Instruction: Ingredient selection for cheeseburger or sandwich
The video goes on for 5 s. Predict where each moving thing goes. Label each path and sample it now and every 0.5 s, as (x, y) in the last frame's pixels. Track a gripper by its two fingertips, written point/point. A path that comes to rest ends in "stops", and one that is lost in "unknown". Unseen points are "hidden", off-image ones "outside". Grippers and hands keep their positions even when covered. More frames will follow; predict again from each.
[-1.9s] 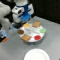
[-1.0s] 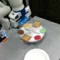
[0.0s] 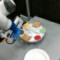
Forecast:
gripper: (17, 37)/(22, 29) (18, 38)/(22, 30) (19, 40)/(21, 32) (19, 44)/(21, 35) (21, 43)/(22, 35) (21, 43)/(22, 35) (22, 42)/(22, 35) (23, 42)/(23, 35) (24, 42)/(23, 35) (24, 42)/(24, 35) (24, 40)/(24, 36)

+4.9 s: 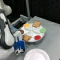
bread slice: (26, 38) (26, 37) (25, 39) (23, 40) (23, 41) (24, 43) (29, 48) (33, 52) (35, 55) (36, 58) (37, 59)
gripper: (24, 40)/(24, 36) (24, 39)/(24, 38) (23, 40)/(23, 39) (21, 41)/(21, 40) (18, 42)/(18, 41) (22, 45)/(22, 43) (26, 50)/(27, 49) (29, 54)/(29, 52) (34, 55)/(34, 54) (34, 59)/(35, 57) outside/(35, 59)

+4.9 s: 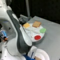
gripper: (34, 59)/(35, 58) outside/(34, 59) outside/(34, 59) outside/(35, 57) outside/(36, 55) outside/(34, 51) (28, 51)/(34, 42) (27, 41)/(32, 33) (27, 32)/(32, 26) (30, 28)/(34, 23) (30, 29)/(35, 24)

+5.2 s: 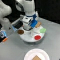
brown burger patty: (21, 32) (21, 32) (21, 32) (21, 32) (21, 32) (21, 32) (21, 32) (21, 32) (21, 32) (21, 32) (21, 33)
bread slice: (37, 24) (37, 24) (37, 24) (37, 24) (37, 24) (37, 24) (37, 24) (37, 24) (37, 24) (36, 24) (35, 24)
green lettuce leaf: (43, 31) (43, 31) (43, 31) (43, 31) (43, 31) (43, 31) (43, 31) (43, 31) (43, 31) (43, 30) (42, 29)
red tomato slice: (38, 38) (38, 38) (38, 38) (38, 38) (38, 38) (38, 38) (38, 38) (38, 38) (38, 38) (38, 37) (39, 37)
gripper: (30, 29)/(34, 25) (29, 30)/(34, 26) (29, 31)/(33, 27) (28, 33)/(33, 28) (28, 33)/(33, 29) (29, 33)/(33, 29) (29, 33)/(33, 29) (29, 33)/(33, 29) (29, 34)/(33, 29) (30, 34)/(33, 29) (30, 34)/(32, 29)

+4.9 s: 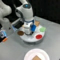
brown burger patty: (21, 33) (21, 34) (21, 35) (21, 35) (22, 36) (22, 36) (22, 36) (22, 36) (22, 36) (23, 37) (25, 38)
yellow cheese slice: (25, 26) (25, 27) (24, 27) (24, 28) (23, 28) (23, 28) (23, 28) (23, 28) (23, 29) (22, 30) (22, 31)
bread slice: (35, 24) (35, 24) (34, 23) (33, 23) (32, 23) hidden hidden hidden hidden hidden hidden
green lettuce leaf: (42, 29) (42, 29) (42, 28) (42, 28) (41, 27) (41, 27) (41, 27) (41, 27) (41, 27) (40, 26) (38, 25)
red tomato slice: (39, 37) (40, 36) (41, 36) (41, 35) (41, 35) (42, 34) (42, 34) (42, 34) (42, 34) (42, 33) (42, 32)
gripper: (30, 34)/(32, 29) (30, 34)/(32, 29) (31, 34)/(32, 29) (31, 34)/(32, 29) (32, 34)/(31, 29) (32, 34)/(31, 29) (32, 34)/(31, 29) (33, 34)/(31, 29) (33, 34)/(31, 29) (33, 34)/(31, 29) (34, 34)/(30, 30)

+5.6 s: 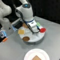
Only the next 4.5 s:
gripper: (34, 34)/(30, 30) (33, 33)/(30, 29) (32, 32)/(29, 28) (30, 29)/(29, 25) (29, 27)/(30, 22) (25, 28)/(29, 22) (21, 31)/(26, 24) (19, 35)/(23, 28) (18, 39)/(21, 31) (19, 41)/(22, 33)

